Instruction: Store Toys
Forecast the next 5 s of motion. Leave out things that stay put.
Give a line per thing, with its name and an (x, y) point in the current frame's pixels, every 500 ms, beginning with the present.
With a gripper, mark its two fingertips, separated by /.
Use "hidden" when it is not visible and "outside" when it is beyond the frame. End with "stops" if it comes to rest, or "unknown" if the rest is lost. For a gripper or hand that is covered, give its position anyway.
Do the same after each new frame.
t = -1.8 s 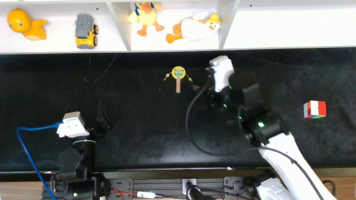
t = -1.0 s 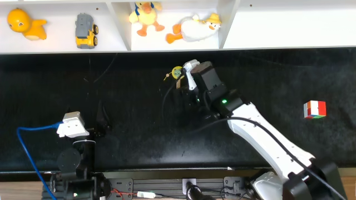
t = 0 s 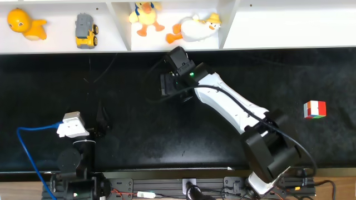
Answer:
yellow rattle drum: hidden (178, 77) (178, 77) (178, 77) (179, 77) (181, 83) (184, 90) (194, 95) (231, 88) (256, 70) (258, 57)
robot's right gripper: (165, 87)/(185, 83) (168, 89)/(184, 86) (173, 89)/(180, 87) (179, 89)/(181, 88) (180, 88)/(180, 88) (177, 89)/(177, 89) (175, 105)/(175, 105) (194, 118)/(194, 118) (232, 109)/(232, 109) (251, 84)/(251, 84) (254, 74)/(254, 74)

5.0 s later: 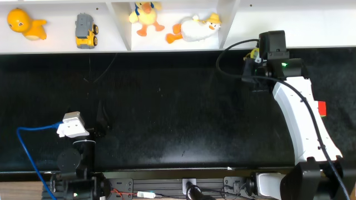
yellow rattle drum: (258, 57) (260, 38) (253, 30) (249, 25) stops
robot's right gripper: (254, 74)/(254, 74) (258, 53)/(258, 53) (252, 46)/(252, 46) (247, 40)/(254, 39) (242, 43)/(260, 41) (243, 50)/(272, 49) (231, 77)/(261, 78) (242, 105)/(276, 112) (269, 89)/(303, 98) (311, 89)/(342, 105) (315, 93)/(344, 106)

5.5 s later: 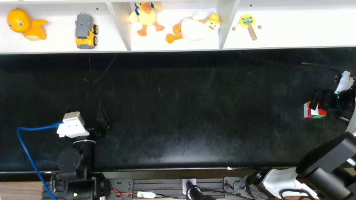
multicolored puzzle cube: (315, 109) (315, 109) (315, 109) (315, 109) (315, 109) (315, 109) (315, 110) (315, 111) (314, 110) (313, 103) (310, 85)
robot's right gripper: (311, 108)/(340, 118) (310, 112)/(338, 120) (308, 105)/(334, 112) (303, 102)/(327, 108) (300, 108)/(323, 113) (303, 109)/(320, 113) (305, 109)/(319, 112) (307, 109)/(318, 112) (307, 109)/(318, 112) (303, 103)/(314, 106) (297, 83)/(308, 85)

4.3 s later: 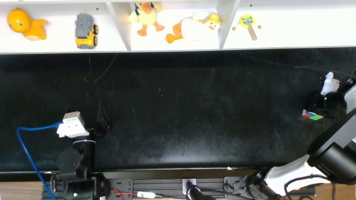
multicolored puzzle cube: (314, 110) (311, 92) (312, 76) (318, 64) (323, 54) (324, 47) (325, 42) (322, 40) (317, 38) (311, 25) (308, 23)
robot's right gripper: (305, 108)/(316, 111) (299, 89)/(310, 91) (307, 73)/(320, 74) (308, 68)/(321, 69) (312, 54)/(325, 54) (316, 42)/(330, 41) (316, 38)/(330, 38) (312, 36)/(325, 36) (312, 34)/(326, 34) (305, 20)/(317, 19) (302, 18)/(314, 17)

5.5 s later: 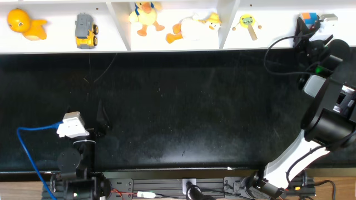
robot's right gripper: (302, 19)/(313, 18) (300, 19)/(315, 18) (295, 18)/(320, 18) (293, 23)/(318, 24) (291, 37)/(318, 40) (289, 51)/(318, 54) (284, 58)/(312, 62) (277, 64)/(303, 68) (242, 58)/(271, 49) (243, 80)/(275, 70) (242, 98)/(274, 90)

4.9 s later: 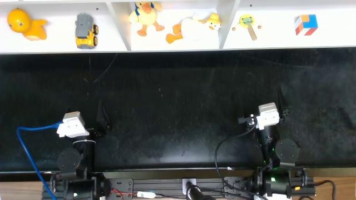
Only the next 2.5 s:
robot's right gripper: (242, 97)/(273, 89) (242, 103)/(273, 96) stops

